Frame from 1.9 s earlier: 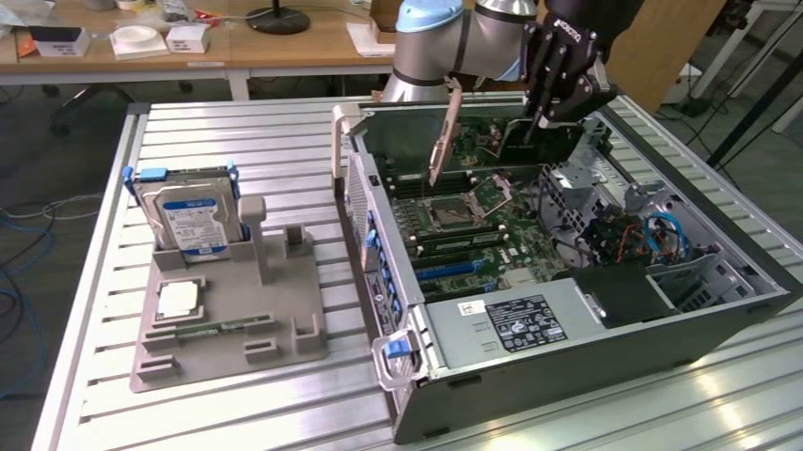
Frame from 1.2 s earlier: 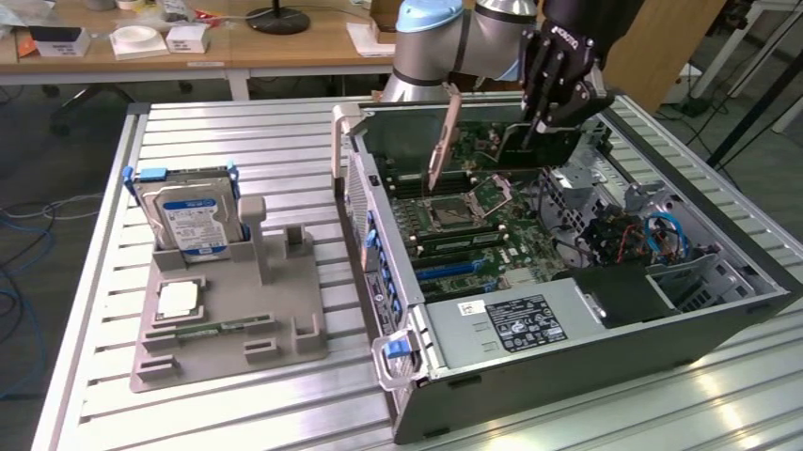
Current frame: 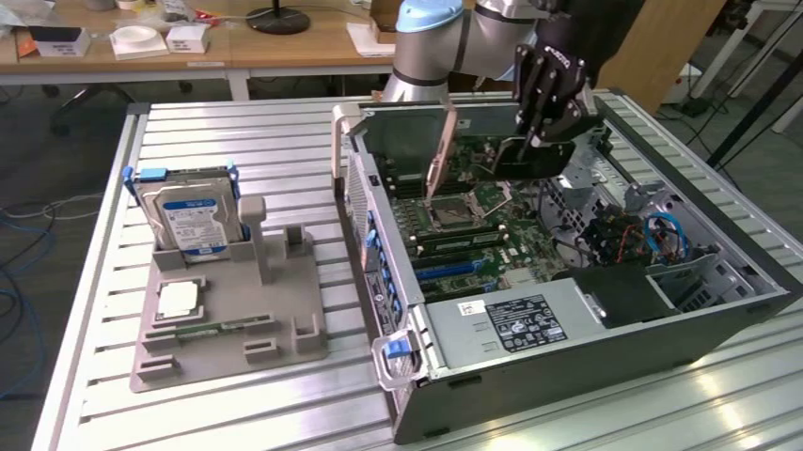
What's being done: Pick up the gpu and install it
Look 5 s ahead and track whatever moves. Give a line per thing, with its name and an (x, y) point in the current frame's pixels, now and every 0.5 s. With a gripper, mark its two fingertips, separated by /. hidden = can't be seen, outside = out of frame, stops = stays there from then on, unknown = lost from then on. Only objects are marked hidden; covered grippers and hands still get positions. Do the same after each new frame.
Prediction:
graphics card with metal bracket: (501, 158) (500, 160) (499, 162) (499, 164) (498, 165) (498, 167) (497, 168) (497, 169) (496, 170) (496, 172) (493, 178)
gripper: (519, 149)/(525, 159) (517, 152)/(523, 162) (517, 153)/(523, 162) (516, 151)/(522, 161) (516, 153)/(522, 162) (516, 156)/(522, 165) (516, 156)/(522, 165) (516, 156)/(522, 165) (516, 157)/(522, 166) (514, 161)/(520, 171) (512, 168)/(518, 177)

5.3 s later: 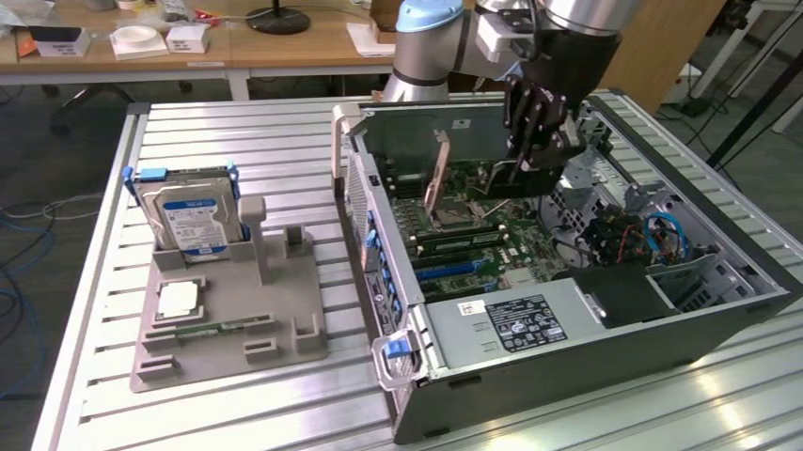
graphics card with metal bracket: (492, 182) (488, 189) (484, 195) (480, 202) (478, 207) (476, 209) (475, 212) (474, 215) (473, 218) (469, 225) (464, 233)
gripper: (510, 171)/(516, 181) (506, 178)/(511, 188) (502, 185)/(507, 194) (497, 191)/(503, 200) (496, 194)/(501, 203) (495, 195)/(500, 204) (494, 198)/(499, 208) (492, 203)/(497, 213) (490, 208)/(495, 218) (487, 214)/(492, 224) (482, 221)/(487, 231)

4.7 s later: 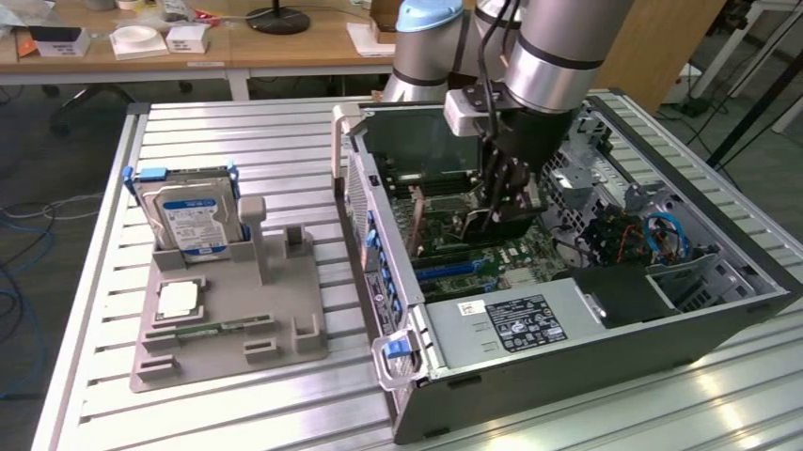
graphics card with metal bracket: (467, 228) (461, 236) (457, 242) (454, 247) (453, 248) (452, 249) (452, 250) stops
gripper: (486, 217)/(490, 227) (479, 224)/(483, 234) (471, 231)/(475, 241) (467, 236)/(472, 246) (466, 237)/(470, 247) (466, 237)/(470, 247) (466, 239)/(470, 249) (464, 241)/(468, 251) stops

